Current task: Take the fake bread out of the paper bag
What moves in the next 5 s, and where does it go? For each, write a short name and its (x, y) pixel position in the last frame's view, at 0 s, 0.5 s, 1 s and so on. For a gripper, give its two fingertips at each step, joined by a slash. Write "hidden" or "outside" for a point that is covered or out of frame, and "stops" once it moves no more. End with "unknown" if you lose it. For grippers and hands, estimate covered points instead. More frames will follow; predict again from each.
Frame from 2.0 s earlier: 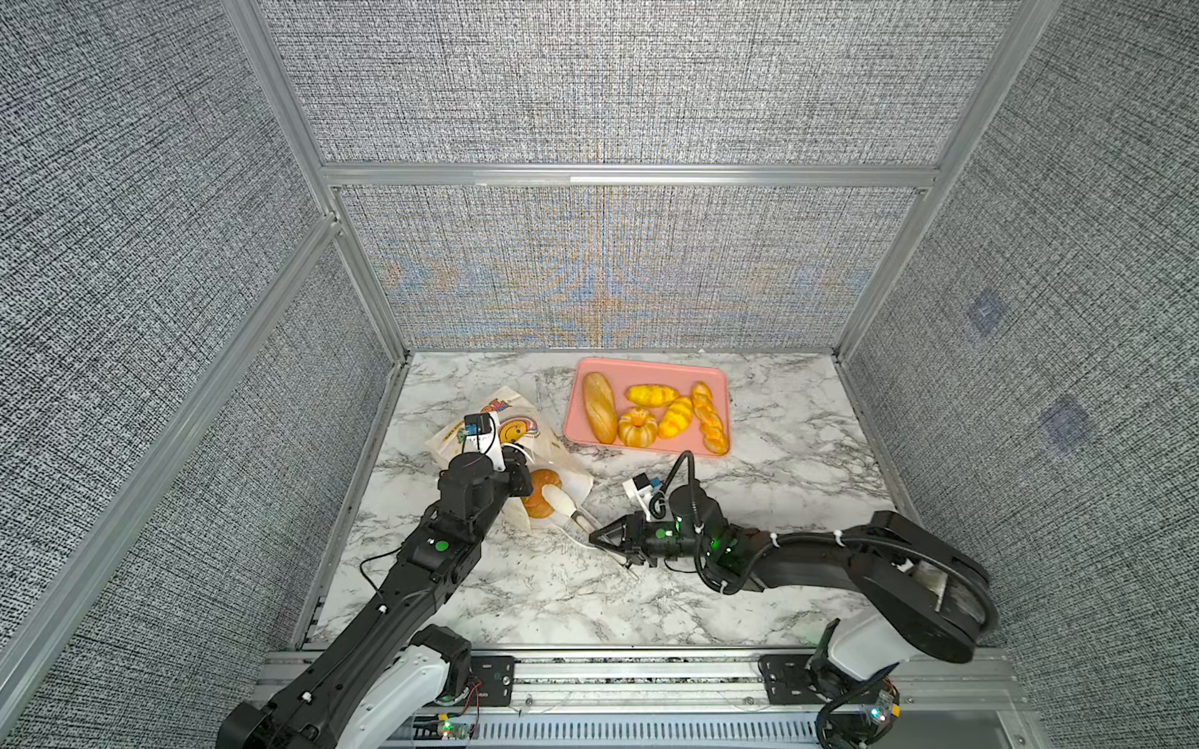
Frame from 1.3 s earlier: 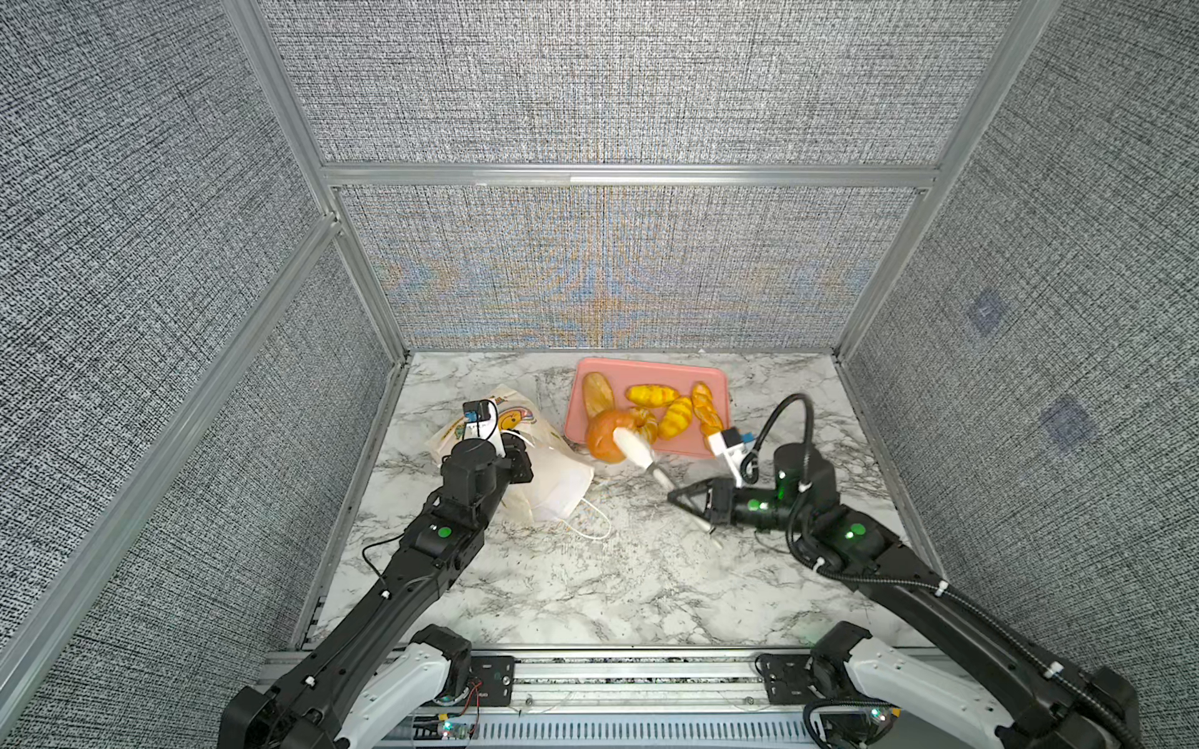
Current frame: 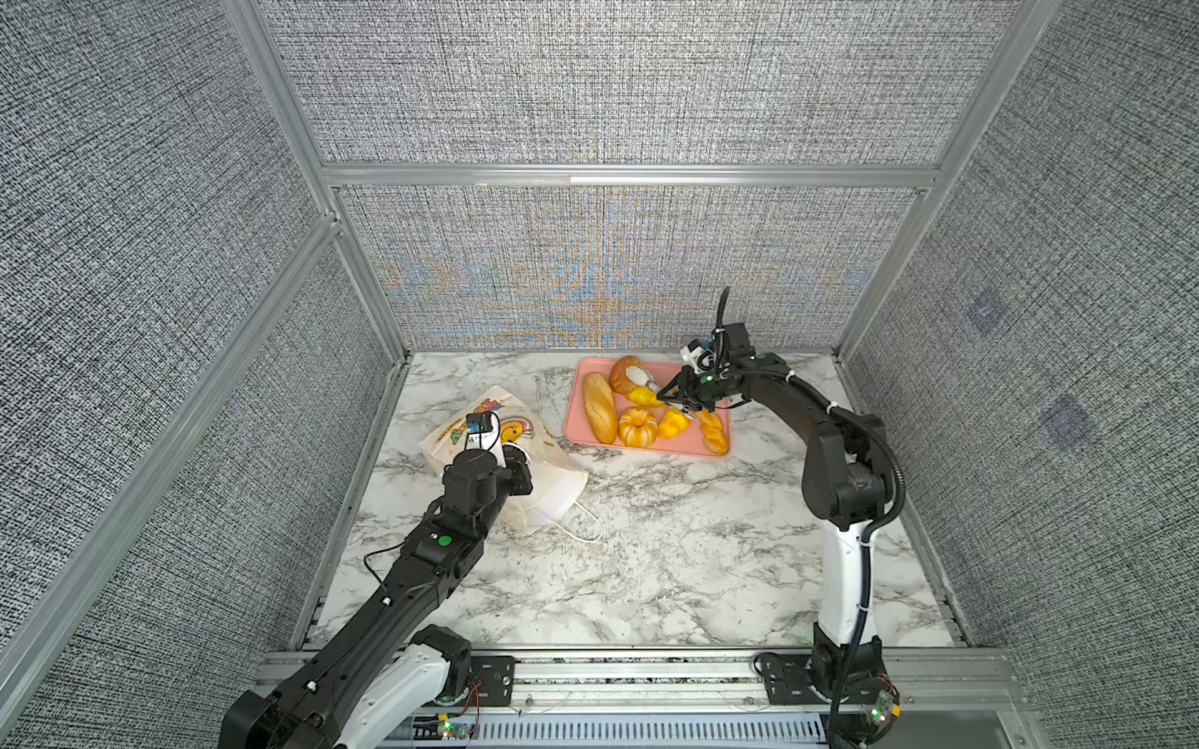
white-tipped metal tongs: (656, 389) (653, 389) (653, 387) (663, 378) (671, 404) (626, 543) (551, 519) (532, 492) (539, 492) (546, 492) (562, 498)
robot's left gripper: (517, 445)/(519, 445) (518, 445)/(519, 445) (519, 446)/(520, 446) (518, 445)/(519, 445) (518, 450)/(519, 450) (518, 466)/(520, 467) (525, 476)/(527, 476) (525, 472)/(527, 472) (525, 470)/(527, 471) (523, 470)/(525, 470) (515, 457)/(516, 458)
robot's right gripper: (660, 397)/(665, 400) (648, 396)/(653, 400) (664, 396)/(675, 403) (670, 387)/(684, 394) (678, 418)/(691, 423) (643, 565)/(653, 563) (569, 544)/(582, 543) (545, 517)/(560, 518) (532, 509)/(546, 511) (542, 509)/(548, 509) (572, 532)/(579, 532)

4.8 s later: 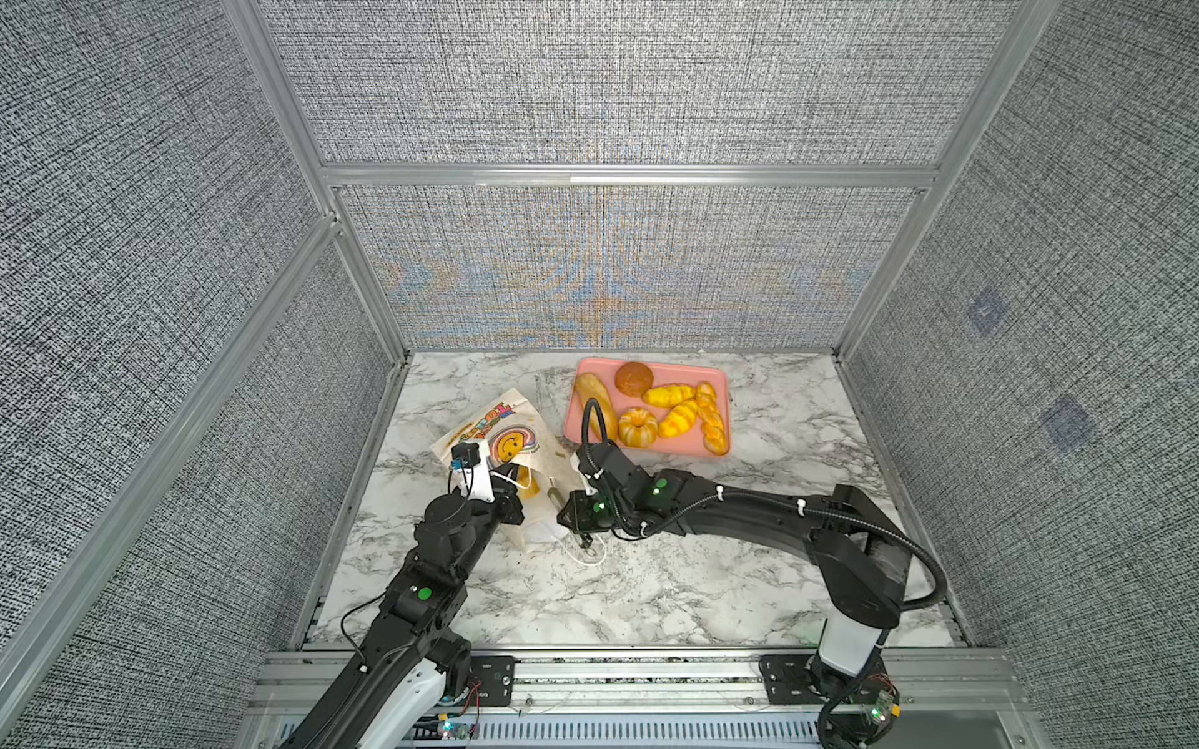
white-tipped metal tongs: (551, 492) (578, 507) (613, 500) (653, 477) (688, 404) (693, 410) (718, 442) (726, 452) (721, 443) stops
pumpkin-shaped bun: (521, 481) (538, 493) (567, 478) (603, 444) (648, 373) (657, 387) (684, 422) stops
robot's left gripper: (516, 462)/(517, 462) (511, 449)/(513, 449) (504, 437)/(506, 437) (501, 434)/(503, 434) (503, 439)/(504, 439) (502, 451)/(503, 451) (503, 452)/(505, 452) (504, 451)/(506, 451) (507, 451)/(509, 451) stops
robot's right gripper: (561, 518)/(568, 517) (584, 539)/(592, 538) (614, 543)/(622, 541) (658, 509)/(665, 508) (683, 413)/(690, 414) (691, 420)/(697, 421) (722, 460)/(729, 462) (730, 474)/(737, 476) (721, 454)/(728, 456) stops

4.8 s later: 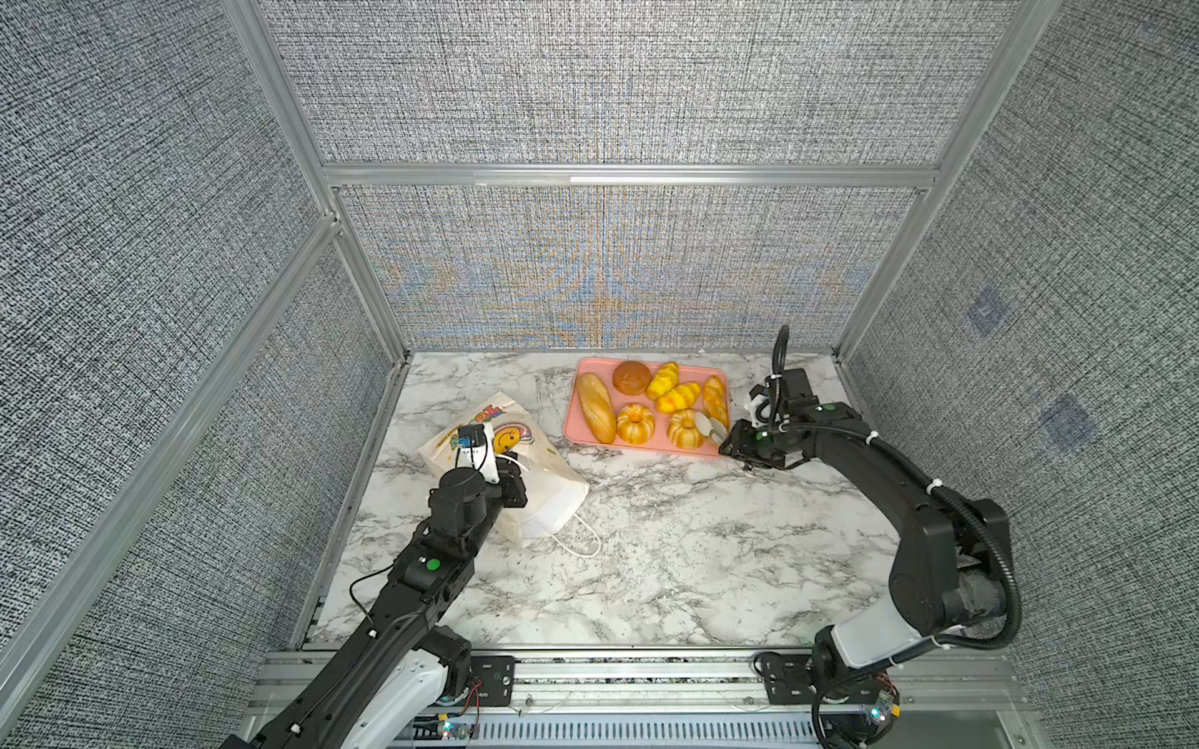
printed paper bag: (506, 468) (530, 470) (540, 474) (538, 477) (530, 470) (521, 455) (506, 442) (509, 449) (512, 457) (519, 450) (528, 432)
white-tipped metal tongs: (719, 440) (721, 436) (658, 528) (585, 549) (540, 509) (528, 489) (526, 483) (544, 500) (564, 519) (601, 507) (649, 474)
small golden scored roll: hidden hidden hidden hidden hidden hidden hidden hidden (528, 483) (556, 458) (603, 416)
robot's left gripper: (514, 452)/(516, 452) (532, 455)/(534, 456) (540, 474)/(541, 475) (536, 475)/(537, 476) (535, 468)/(536, 469) (534, 465)/(536, 465) (533, 465)/(535, 466) (527, 464)/(529, 465) (514, 456)/(515, 457) (498, 444)/(499, 444) (497, 417)/(499, 417)
robot's right gripper: (721, 451)/(734, 456) (723, 451)/(734, 455) (670, 548)/(676, 547) (595, 564)/(602, 563) (543, 522)/(549, 525) (520, 503)/(529, 508) (522, 505)/(526, 507) (563, 537)/(567, 539) (572, 553)/(577, 553) (594, 550)/(599, 549) (637, 532)/(642, 531)

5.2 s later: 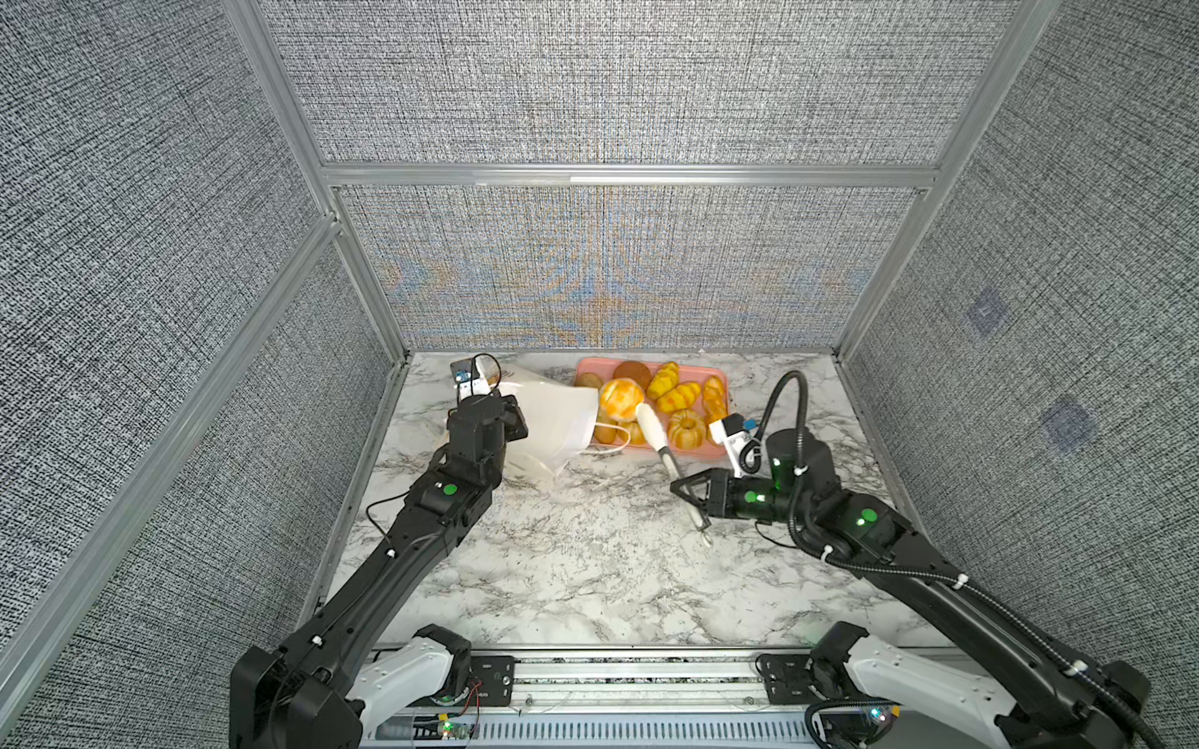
printed paper bag: (532, 425) (502, 410) (498, 404) stops
white-tipped metal tongs: (669, 461) (692, 427) (698, 425) (696, 422) (701, 437) (701, 450) (697, 450) (692, 448) (693, 455) (698, 446) (696, 444)
small golden scored roll: (622, 399) (650, 374) (660, 384) (663, 389) (663, 404) (663, 416) (658, 418) (652, 418) (648, 428) stops
pumpkin-shaped bun: (635, 423) (635, 423) (635, 423) (635, 423) (635, 423) (632, 423) (625, 423) (617, 423) stops
robot's left gripper: (496, 393)/(498, 393) (457, 359)/(458, 358) (456, 365)/(457, 364) (454, 361)/(455, 360) (426, 376)/(460, 348) (406, 375)/(452, 356) (408, 411)/(457, 395) (414, 442)/(464, 428) (418, 458)/(466, 442) stops
robot's right gripper: (672, 488)/(677, 489) (701, 430)/(706, 432) (702, 454)/(707, 456) (695, 433)/(700, 434) (706, 453)/(712, 455) (706, 469)/(713, 469) (689, 464)/(695, 465) (693, 463)/(699, 463) (696, 470)/(702, 469) (700, 456)/(714, 456) (705, 450)/(713, 451)

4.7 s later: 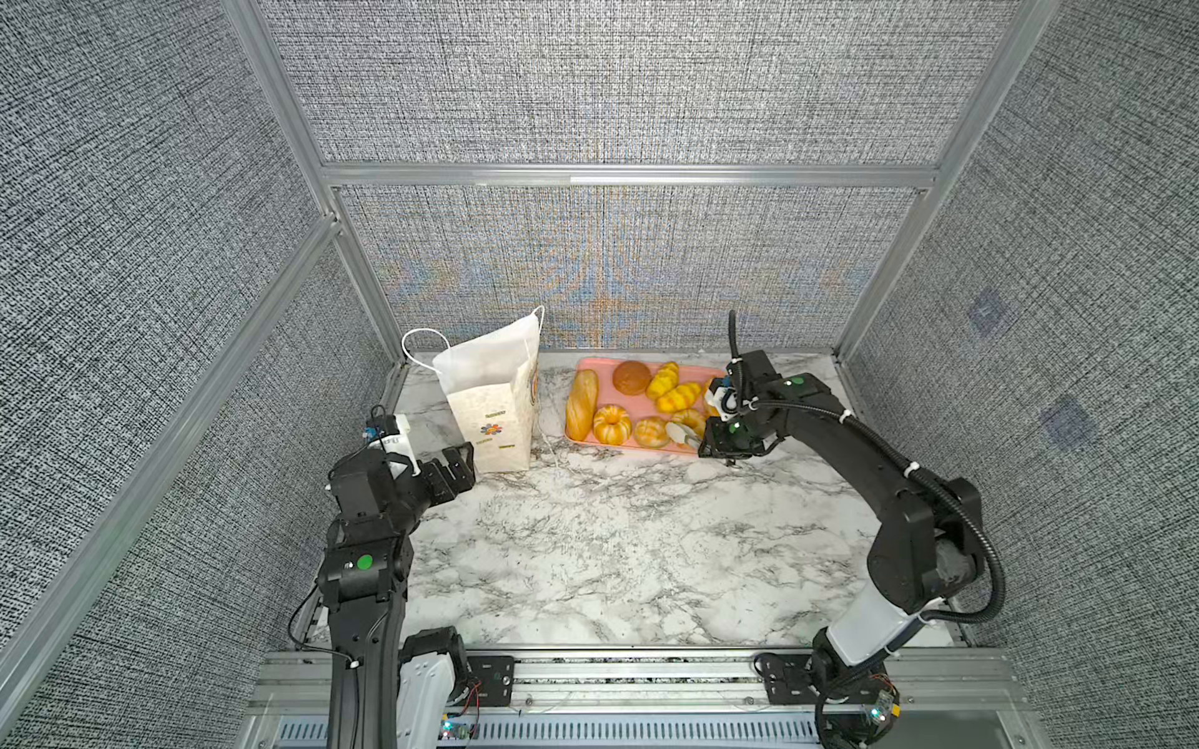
printed paper bag: (493, 397) (493, 397) (493, 397) (493, 397) (493, 396) (494, 388) (499, 364) (502, 345) stops
white-tipped metal tongs: (697, 444) (695, 444) (689, 437) (698, 436) (716, 445) (719, 447) (735, 433) (769, 414) (782, 400) stops
robot's left gripper: (423, 462)/(470, 446) (425, 461)/(472, 447) (427, 463)/(473, 449) (423, 467)/(466, 449) (470, 511)/(497, 491) (480, 471)/(503, 453) (489, 428)/(509, 413) (490, 418)/(512, 403) (471, 439)/(505, 420) (437, 438)/(483, 428) (413, 458)/(463, 443)
robot's right gripper: (701, 454)/(713, 454) (699, 454)/(707, 455) (688, 458)/(696, 459) (701, 441)/(710, 441) (720, 461)/(728, 461) (721, 463)/(730, 464) (729, 444)/(738, 446) (774, 430)/(783, 431) (783, 413)/(792, 414) (773, 398)/(817, 405) (775, 453)/(822, 455)

